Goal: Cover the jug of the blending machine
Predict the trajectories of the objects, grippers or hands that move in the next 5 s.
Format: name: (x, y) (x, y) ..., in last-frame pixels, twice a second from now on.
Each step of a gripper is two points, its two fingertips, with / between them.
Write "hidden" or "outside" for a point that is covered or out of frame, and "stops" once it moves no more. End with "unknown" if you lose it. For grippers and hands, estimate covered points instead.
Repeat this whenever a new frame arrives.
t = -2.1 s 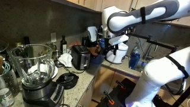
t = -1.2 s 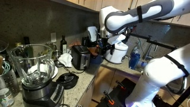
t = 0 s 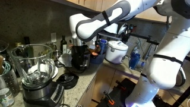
black blender lid: (67, 81) (67, 81) (67, 81) (67, 81) (67, 81) (67, 81) (68, 80) (69, 79) (73, 64) (73, 50) (67, 40)
gripper: (83, 61)/(82, 68) (77, 66)/(77, 73) (71, 70)/(71, 79) (67, 73)/(67, 81) (65, 73)/(65, 81) (64, 75)/(63, 82) (63, 78)/(63, 81) (65, 76)/(65, 79) (70, 60)/(70, 63) (69, 45)/(68, 47) (63, 34)/(62, 37)

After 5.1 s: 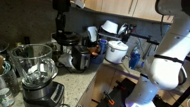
black blender lid: (66, 39) (52, 39) (35, 43) (28, 43) (28, 42) (29, 42) (29, 43) (27, 43) (27, 45) (29, 48) (31, 52)
gripper: (62, 34)/(61, 36) (45, 33)/(44, 36) (28, 38)/(26, 42) (18, 39)/(15, 42) (21, 37)/(18, 40) (22, 36)/(19, 40) (22, 37)/(19, 40) (19, 37)/(16, 40) (19, 37)/(15, 40) (22, 39)/(19, 42) (27, 37)/(21, 42)

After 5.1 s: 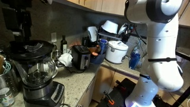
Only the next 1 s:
gripper: (27, 37)/(20, 42) (34, 36)/(27, 42) (52, 26)/(44, 30)

